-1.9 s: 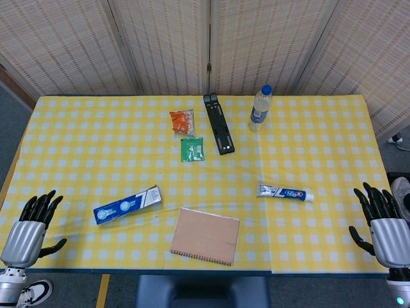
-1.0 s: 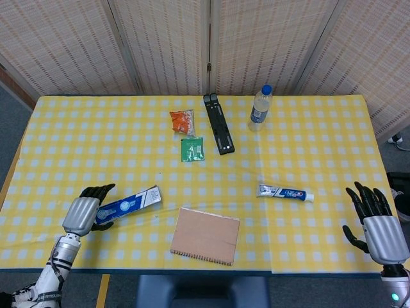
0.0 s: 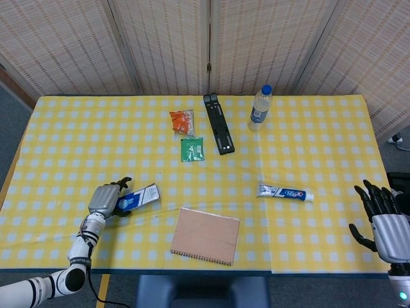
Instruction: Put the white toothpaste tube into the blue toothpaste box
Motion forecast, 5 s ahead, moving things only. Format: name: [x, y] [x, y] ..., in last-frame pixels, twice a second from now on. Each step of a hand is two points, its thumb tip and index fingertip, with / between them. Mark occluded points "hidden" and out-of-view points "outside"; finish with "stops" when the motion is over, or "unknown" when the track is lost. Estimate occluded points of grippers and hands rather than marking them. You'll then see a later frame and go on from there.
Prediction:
blue toothpaste box: [127, 202] [126, 199] [125, 201] [128, 210] [128, 213] [129, 212] [128, 212] [125, 211] [122, 210] [119, 209] [116, 208]
white toothpaste tube: [285, 193] [285, 193] [285, 193] [285, 193] [285, 193] [285, 193] [285, 193] [285, 193] [285, 193] [283, 192] [280, 184]
left robot hand: [130, 212]/[131, 179] [127, 210]/[126, 184] [127, 212]/[126, 186] [131, 221]/[131, 193] [132, 223]/[133, 195] [132, 223]/[133, 194] [131, 223]/[133, 194] [128, 223]/[129, 193] [124, 222]/[125, 191] [122, 220]/[122, 190] [120, 219]/[118, 189]
right robot hand: [350, 225]/[355, 186] [348, 225]/[353, 186] [345, 222]/[348, 185] [333, 209]/[332, 179] [315, 197]/[311, 175] [300, 197]/[296, 179] [295, 199]/[291, 182] [290, 200]/[287, 184] [285, 201]/[282, 186] [283, 199]/[281, 185] [281, 190]/[280, 178]

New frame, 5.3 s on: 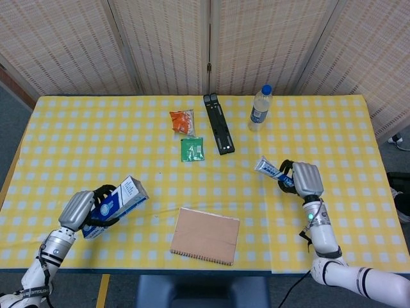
blue toothpaste box: [115, 207] [120, 206] [143, 211] [156, 211] [160, 209] [171, 210] [176, 211] stops
white toothpaste tube: [278, 175] [271, 155] [249, 146] [221, 147] [209, 149] [201, 148] [191, 152] [185, 156] [180, 156] [176, 155] [173, 153]
left robot hand: [119, 219]/[116, 189] [125, 218]/[120, 187] [146, 225]/[141, 191] [158, 226]/[153, 191] [162, 225]/[156, 189] [173, 225]/[167, 191] [177, 225]/[173, 190] [180, 224]/[174, 188] [180, 223]/[173, 187] stops
right robot hand: [280, 182]/[281, 170] [271, 165]/[275, 152] [248, 155]/[256, 138] [221, 158]/[230, 137] [210, 160]/[218, 137] [203, 159]/[209, 134] [194, 162]/[197, 137] [188, 166]/[189, 139] [184, 165]/[183, 139] [180, 164]/[179, 139] [177, 162]/[176, 138]

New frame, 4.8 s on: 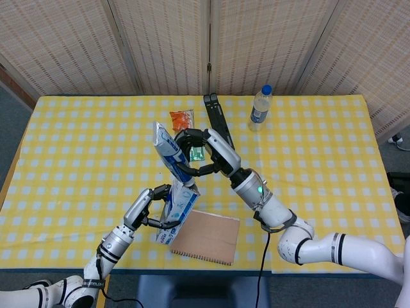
blue toothpaste box: [177, 211] [174, 209] [172, 210] [174, 213] [176, 215] [176, 216] [173, 215] [169, 209] [152, 202] [132, 198] [126, 204]
white toothpaste tube: [173, 155] [173, 151] [180, 148] [185, 147] [185, 152] [184, 158] [180, 172] [172, 204] [156, 199] [142, 194] hidden
left robot hand: [180, 222]/[172, 187] [177, 221]/[169, 185] [175, 223]/[167, 187] [177, 226]/[169, 189] [178, 227]/[172, 190] [178, 227]/[173, 189] [176, 226]/[171, 188] [171, 224]/[168, 187] [154, 215]/[154, 184] [133, 209]/[138, 185] [121, 214]/[131, 186]
right robot hand: [177, 164]/[176, 139] [177, 160]/[176, 137] [185, 156]/[186, 131] [189, 155]/[191, 129] [190, 158]/[191, 133] [189, 165]/[185, 140] [187, 171]/[168, 151] [193, 172]/[172, 135] [231, 172]/[218, 129] [280, 189]/[274, 146] [310, 203]/[305, 163]

